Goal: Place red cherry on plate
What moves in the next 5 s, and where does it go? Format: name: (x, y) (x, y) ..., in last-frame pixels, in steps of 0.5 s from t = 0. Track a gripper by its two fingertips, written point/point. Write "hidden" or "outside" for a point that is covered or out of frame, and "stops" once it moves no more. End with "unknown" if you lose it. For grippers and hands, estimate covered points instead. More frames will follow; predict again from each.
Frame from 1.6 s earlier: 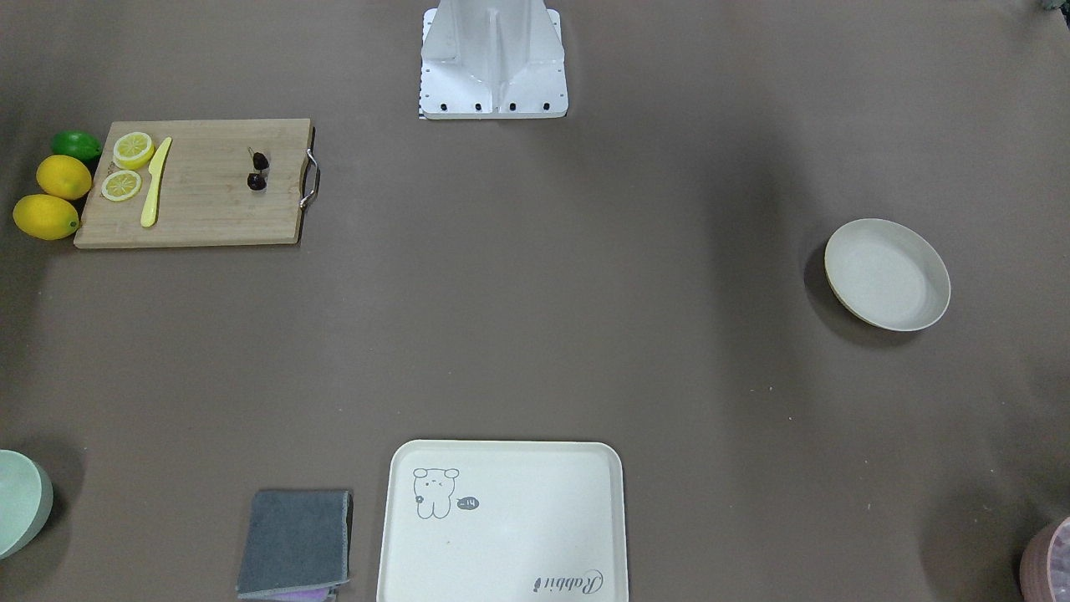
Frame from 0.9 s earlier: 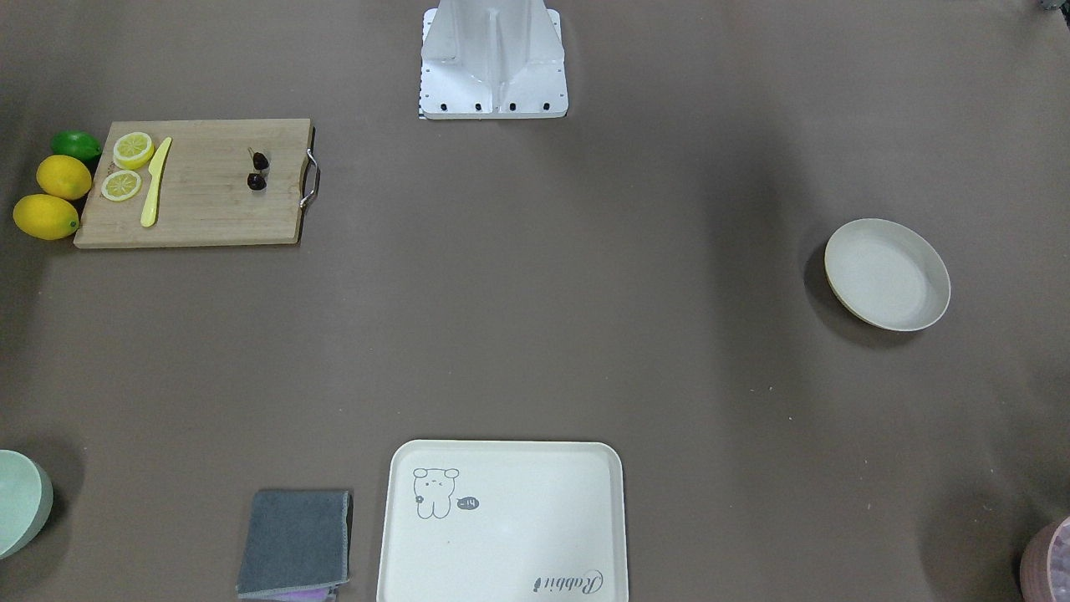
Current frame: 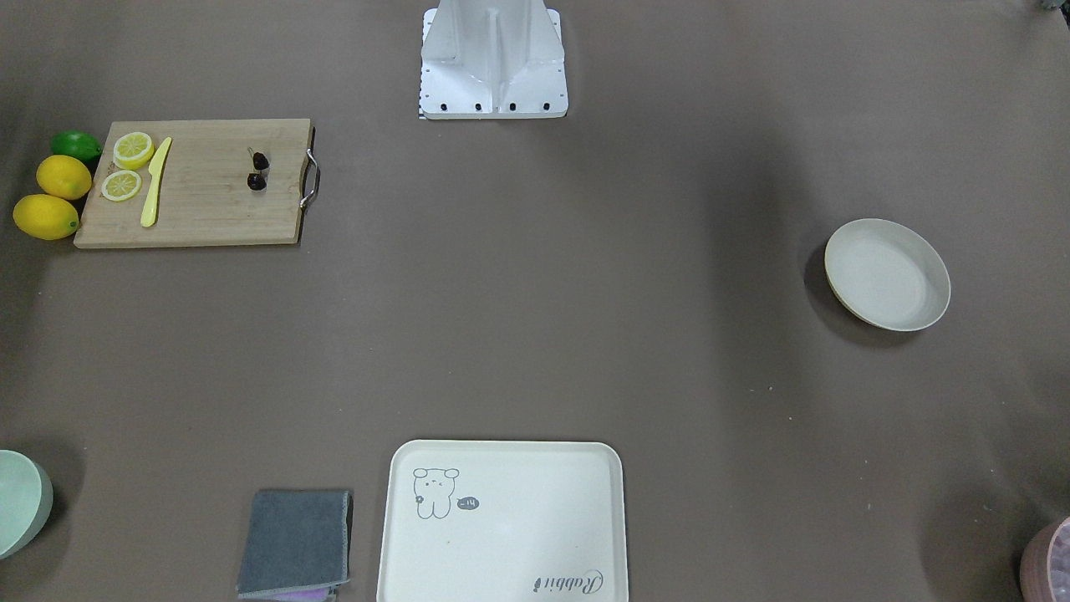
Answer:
robot's left gripper: outside outside outside outside outside outside (1033, 281)/(975, 272) (964, 285)/(915, 274) (940, 284)/(918, 279) (937, 281)/(933, 280) (966, 296)/(964, 296)

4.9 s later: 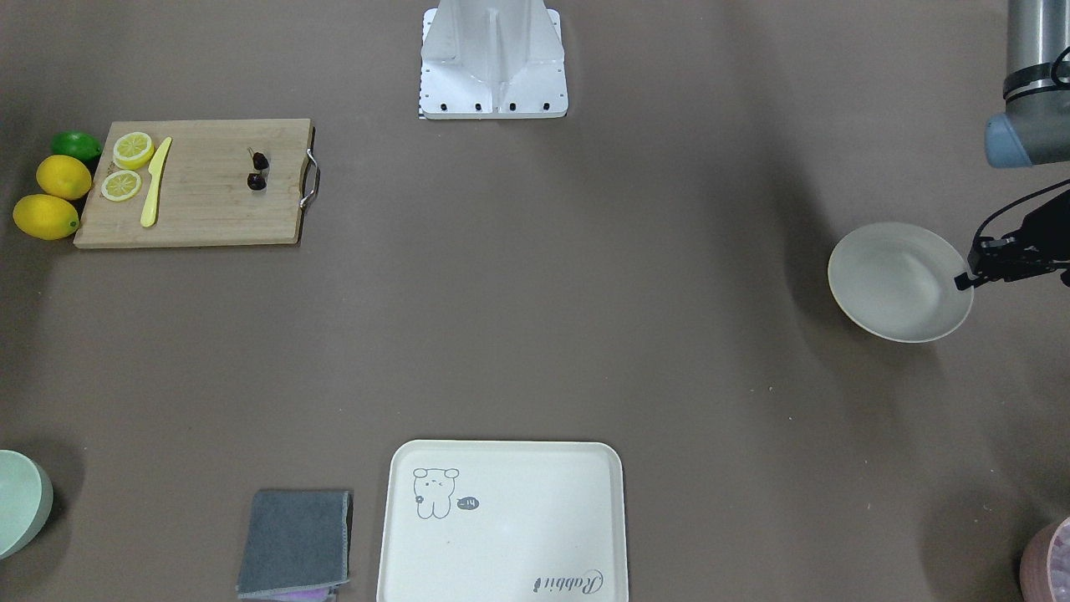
round cream plate: (901, 283) (765, 284) (630, 285) (509, 285) (500, 274) stops
robot's left gripper: (964, 290)/(961, 290) (897, 323)/(895, 323) (667, 307)/(665, 307) (565, 271)/(563, 271) (552, 258)/(549, 258) (553, 257)/(551, 257) (562, 259)/(546, 259) (618, 282)/(567, 277) (696, 316)/(637, 310) (723, 329)/(660, 315) (732, 331)/(670, 319)
robot's right gripper: outside outside outside outside outside outside (73, 197)/(10, 189) (173, 189)/(115, 182) (267, 170)/(210, 165) (285, 155)/(230, 151) (277, 160)/(227, 155)

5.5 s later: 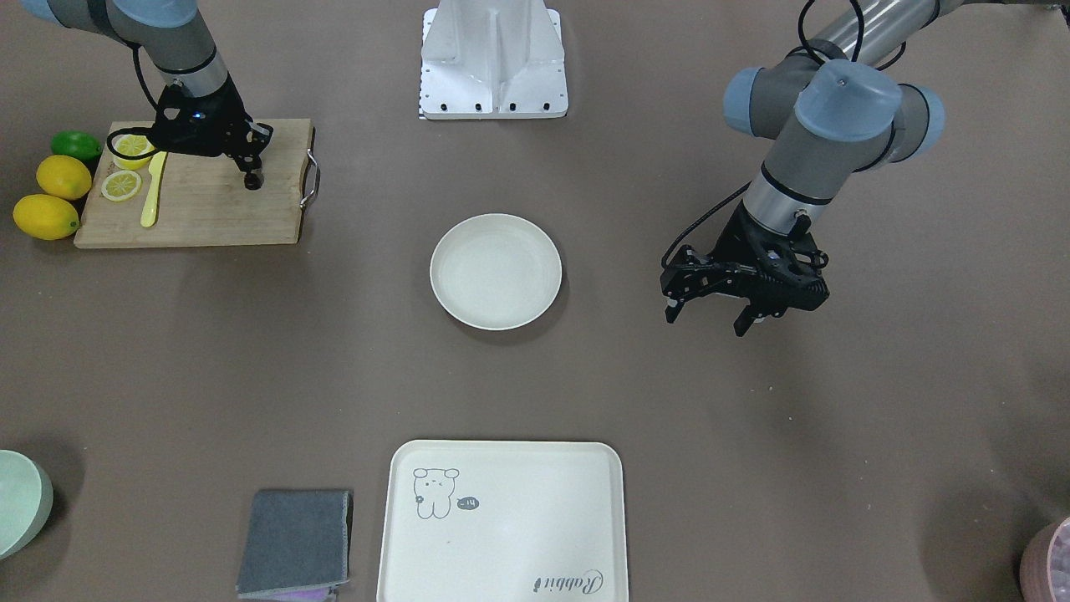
pair of dark red cherries: (254, 171) (269, 172) (312, 182) (394, 218) (460, 253) (488, 267) stops
robot's left gripper: (732, 331)/(670, 319) (731, 331)/(669, 319) (749, 335)/(686, 322) (858, 347)/(791, 333) (966, 338)/(895, 323) (990, 327)/(919, 314) (1011, 316)/(940, 306) outside/(1015, 274) outside/(1054, 243) outside outside
robot's right gripper: (250, 170)/(247, 170) (247, 164)/(247, 164) (303, 179)/(303, 179) (410, 222)/(410, 222) (469, 257)/(468, 257) (497, 269)/(492, 269) (523, 266)/(474, 263) (393, 293)/(323, 291) (66, 314)/outside outside outside

